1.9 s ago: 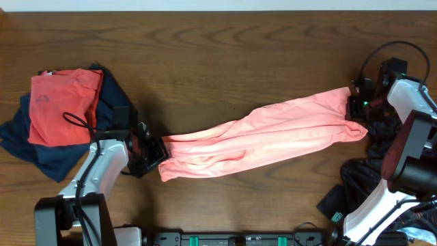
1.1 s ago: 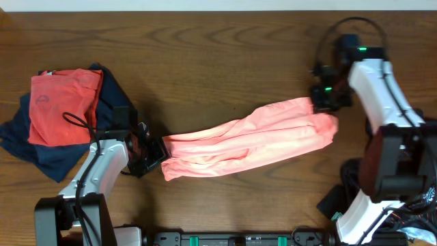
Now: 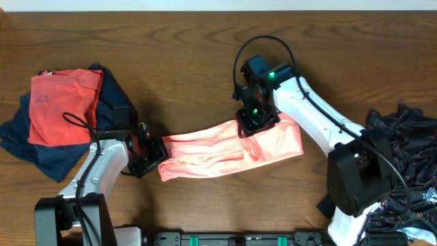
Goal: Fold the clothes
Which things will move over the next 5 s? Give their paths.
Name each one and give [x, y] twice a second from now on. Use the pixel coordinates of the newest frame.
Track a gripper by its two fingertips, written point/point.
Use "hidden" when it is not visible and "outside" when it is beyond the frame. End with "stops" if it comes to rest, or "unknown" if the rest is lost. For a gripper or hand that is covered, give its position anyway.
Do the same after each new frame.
pink garment: [236, 149] [236, 149] [236, 149] [235, 149] [219, 146] [202, 141] [217, 141] [222, 143] [221, 143] [227, 141] [236, 138]
robot's left gripper: [154, 166]/[170, 156] [152, 168]/[172, 155] [156, 165]/[176, 152] [168, 162]/[175, 157] [149, 152]/[149, 151] [162, 123]/[163, 123] [241, 133]/[242, 133] [251, 129]/[265, 129] [183, 101]/[201, 96] [186, 129]/[203, 123] [189, 142]/[206, 137]
robot's right gripper: [240, 135]/[251, 132] [259, 124]/[269, 121] [246, 136]/[254, 133] [241, 139]/[249, 136] [260, 113]/[275, 109] [299, 102]/[312, 102] [298, 103]/[311, 103] [292, 104]/[305, 103] [254, 115]/[258, 113] [248, 148]/[248, 148] [267, 131]/[269, 130]

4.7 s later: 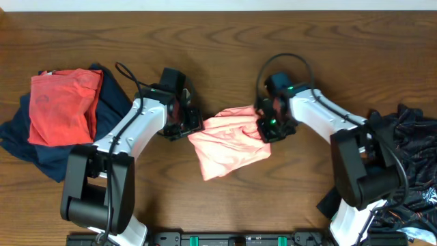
pink garment: [231, 140] [239, 137] [241, 136] [244, 137] [188, 96] [102, 87] [63, 97] [62, 101] stops
robot's left gripper: [188, 134]/[205, 128] [189, 128]/[211, 123] [199, 100]/[224, 101] [230, 130]/[242, 130] [195, 92]/[196, 92] [69, 79]/[70, 78] [21, 127]/[33, 98] [37, 96]/[49, 69] [160, 123]/[189, 116] [148, 154]/[181, 149] [126, 158]/[163, 158]
robot's right gripper: [263, 141]/[263, 141] [272, 122]/[278, 121] [278, 88]/[296, 84] [281, 93]/[299, 89] [290, 95]/[305, 93] [292, 95]/[307, 93] [293, 97]/[308, 94] [288, 94]/[310, 91] [287, 89]/[321, 92] [318, 107]/[351, 119] [330, 123]/[368, 130]

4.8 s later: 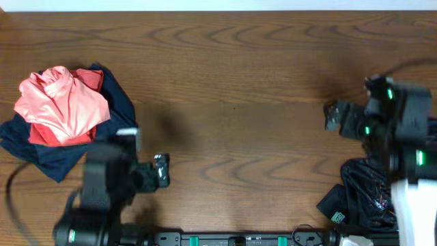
robot's left gripper: [132, 157]/[168, 156] [124, 160]/[162, 161] [124, 160]/[162, 161] [124, 160]/[162, 161] [124, 160]/[162, 161] [124, 160]/[161, 161] [124, 160]/[161, 161] [124, 160]/[161, 161] [118, 166]/[154, 162] [119, 143]/[153, 139] [116, 142]/[150, 136]
robot's right gripper: [327, 107]/[362, 115] [326, 153]/[363, 162] [325, 164]/[361, 173] [328, 150]/[367, 155] [323, 135]/[360, 136] [314, 138]/[351, 135] stops

